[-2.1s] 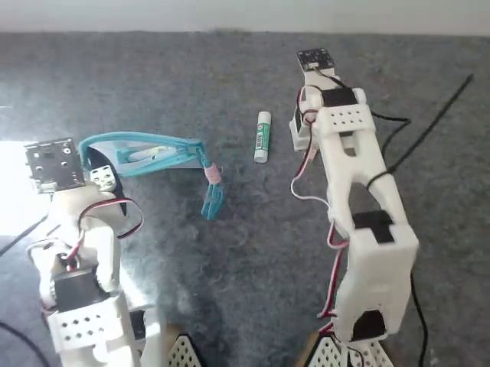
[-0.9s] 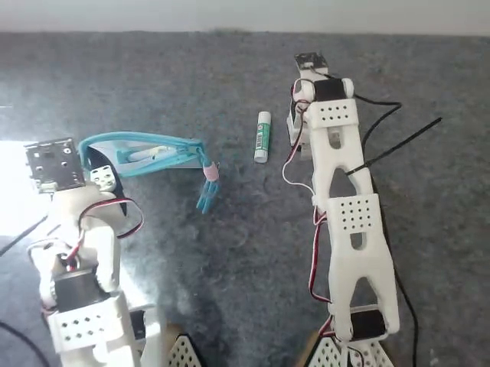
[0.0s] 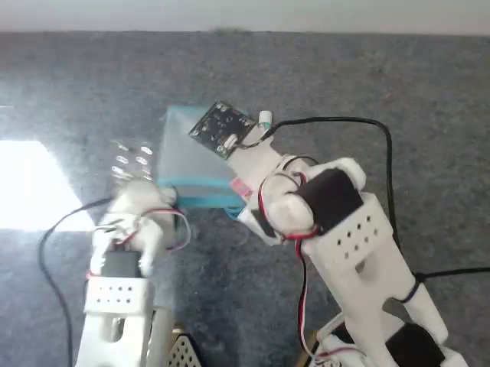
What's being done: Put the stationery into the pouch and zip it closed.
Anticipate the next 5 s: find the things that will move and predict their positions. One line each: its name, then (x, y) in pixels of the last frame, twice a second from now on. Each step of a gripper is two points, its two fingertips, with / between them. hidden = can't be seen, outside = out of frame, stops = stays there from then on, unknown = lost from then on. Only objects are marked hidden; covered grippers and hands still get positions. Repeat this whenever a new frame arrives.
blue mesh zipper pouch: (204, 157) (215, 156) (217, 154) (202, 150) (185, 145) (179, 143) (180, 142) (179, 142) (175, 143) stops
green and white glue stick: (263, 137) (264, 137) (265, 137) hidden (265, 137) hidden hidden hidden hidden hidden (280, 142)
pink eraser: (247, 193) hidden hidden hidden hidden hidden hidden (143, 128) stops
left gripper: (144, 183)/(170, 183) (167, 191)/(175, 191) (170, 190)/(178, 189) (169, 189)/(178, 187) (168, 184)/(176, 183) (161, 180)/(170, 178) (152, 176)/(161, 175) (141, 175)/(150, 174) (132, 177)/(141, 175) stops
right gripper: (243, 201)/(257, 188) (227, 214)/(239, 203) (225, 191)/(238, 181) (215, 169)/(228, 160) (197, 150)/(215, 139) (207, 139)/(228, 128) (239, 133)/(261, 125) (255, 135)/(280, 128) (247, 145)/(277, 136) (256, 148)/(280, 141) (262, 156)/(276, 151)

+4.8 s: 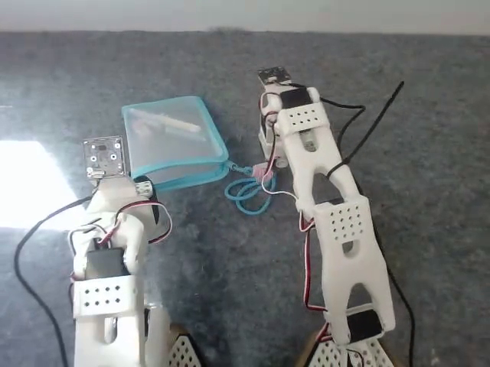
blue mesh zipper pouch: (175, 143) (174, 142) (174, 142) (174, 141) (174, 142) (174, 142) (174, 142) (173, 140) (165, 140) (162, 138) (157, 134)
green and white glue stick: (280, 142) hidden hidden hidden hidden (201, 193) (198, 182) (193, 165) (178, 146) (161, 137) (146, 135)
pink eraser: (142, 127) (141, 127) (141, 126) (141, 126) (141, 126) (142, 127) (141, 127) (140, 127) (134, 129) (130, 132) hidden
left gripper: (132, 177)/(141, 175) (132, 177)/(141, 175) (132, 177)/(141, 175) (132, 177)/(141, 175) (132, 177)/(141, 175) (132, 177)/(141, 175) (132, 176)/(141, 175) (132, 176)/(141, 174) (132, 175)/(141, 174) (127, 166)/(135, 165) (109, 147)/(118, 146)
right gripper: (273, 148)/(288, 144) (246, 168)/(259, 162) (218, 188)/(230, 179) (191, 208)/(201, 196) (193, 205)/(203, 193) (194, 202)/(206, 189) (192, 189)/(205, 177) (188, 171)/(200, 159) (183, 155)/(197, 144) (236, 126)/(284, 99) (277, 124)/(339, 90)

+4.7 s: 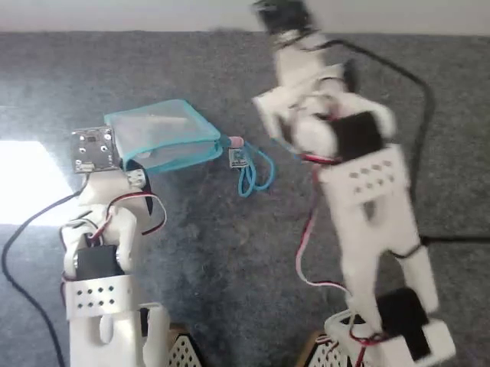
blue mesh zipper pouch: (163, 136) (153, 133) (143, 130) (143, 135) (159, 138) (160, 140) (162, 141) (176, 139) (179, 136) (195, 143) (207, 152)
green and white glue stick: (155, 137) (140, 134) (124, 131) (125, 138) (142, 141) (143, 144) (144, 143) (156, 134) (159, 131) (178, 138) (194, 146)
left gripper: (123, 161)/(131, 159) (100, 138)/(109, 138) (77, 116)/(87, 116) (79, 122)/(88, 122) (97, 124)/(106, 124) (98, 126)/(107, 126) (99, 124)/(108, 125) (109, 116)/(119, 118) (110, 113)/(121, 116) (131, 120)/(141, 123) (144, 134)/(154, 135)
right gripper: (272, 111)/(343, 73) (280, 132)/(337, 102) (289, 154)/(331, 131) (244, 193)/(289, 167) (225, 186)/(271, 151) (227, 170)/(273, 136) (249, 144)/(299, 116) (257, 138)/(305, 113) (238, 160)/(289, 122) (237, 172)/(286, 119) (243, 173)/(283, 125)

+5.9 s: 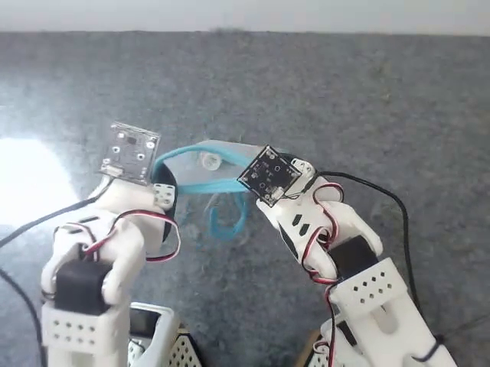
blue mesh zipper pouch: (218, 166) (204, 150) (196, 136) (199, 125) (204, 119) (203, 119) (204, 119) (205, 119) (205, 119) (206, 119) (206, 124)
green and white glue stick: (212, 161) (205, 149) (201, 139) (205, 130) (208, 125) (208, 125) (209, 125) (209, 125) (210, 124) (210, 124) (212, 128)
left gripper: (154, 163)/(162, 161) (137, 157)/(171, 158) (132, 154)/(180, 161) (162, 161)/(204, 180) (202, 163)/(237, 190) (218, 158)/(243, 175) (224, 159)/(239, 169) (225, 158)/(235, 164) (220, 157)/(229, 162) (215, 155)/(224, 160) (198, 141)/(205, 145)
right gripper: (256, 170)/(272, 153) (250, 171)/(262, 159) (243, 170)/(253, 161) (241, 163)/(250, 155) (244, 158)/(253, 150) (243, 159)/(252, 151) (243, 160)/(252, 151) (243, 160)/(252, 151) (243, 159)/(252, 151) (244, 159)/(252, 151) (244, 166)/(253, 158)

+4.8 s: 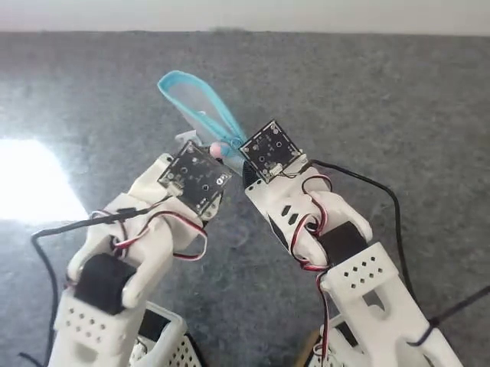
blue mesh zipper pouch: (206, 119) (205, 129) (206, 130) (209, 130) (207, 131) (204, 136) (201, 141) (202, 136) (200, 132) (187, 133) (185, 168)
green and white glue stick: (211, 124) (213, 132) (212, 131) (213, 131) (212, 132) (208, 135) (203, 138) (204, 135) (204, 136) (200, 155) (207, 197)
left gripper: (212, 154)/(220, 158) (182, 137)/(196, 144) (184, 171)/(227, 201) (218, 185)/(254, 217) (223, 179)/(254, 207) (213, 175)/(238, 196) (201, 171)/(219, 184) (198, 150)/(213, 161) (189, 129)/(202, 138) (156, 110)/(171, 116) (145, 99)/(161, 106)
right gripper: (244, 159)/(253, 151) (245, 172)/(253, 165) (247, 171)/(255, 163) (248, 169)/(256, 161) (245, 171)/(254, 163) (242, 175)/(251, 167) (239, 179)/(248, 171) (238, 179)/(248, 171) (240, 181)/(249, 174) (248, 193)/(256, 186) (252, 193)/(261, 183)

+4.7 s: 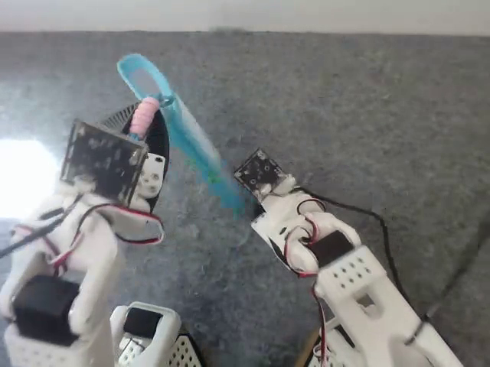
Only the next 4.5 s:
blue mesh zipper pouch: (182, 134) (188, 191) (203, 138) (196, 134) (189, 131) (192, 136) (219, 150) (241, 152) (252, 151) (247, 147)
green and white glue stick: (198, 163) (212, 220) (209, 183) hidden hidden hidden hidden hidden hidden hidden
pink eraser: hidden (203, 248) (216, 196) hidden hidden hidden hidden hidden hidden hidden
left gripper: (142, 102)/(158, 108) (146, 98)/(163, 106) (178, 70)/(193, 73) (180, 71)/(195, 73) (183, 72)/(196, 73) (186, 73)/(199, 74) (226, 94)/(239, 97) (264, 91)/(277, 96) (281, 85)/(295, 90) (269, 80)/(283, 85)
right gripper: (251, 198)/(260, 190) (252, 189)/(263, 177) (252, 138)/(295, 119) (241, 128)/(282, 106) (230, 117)/(269, 94) (239, 112)/(279, 95) (271, 129)/(311, 116) (309, 154)/(349, 144) (304, 166)/(343, 158) (281, 156)/(325, 153)

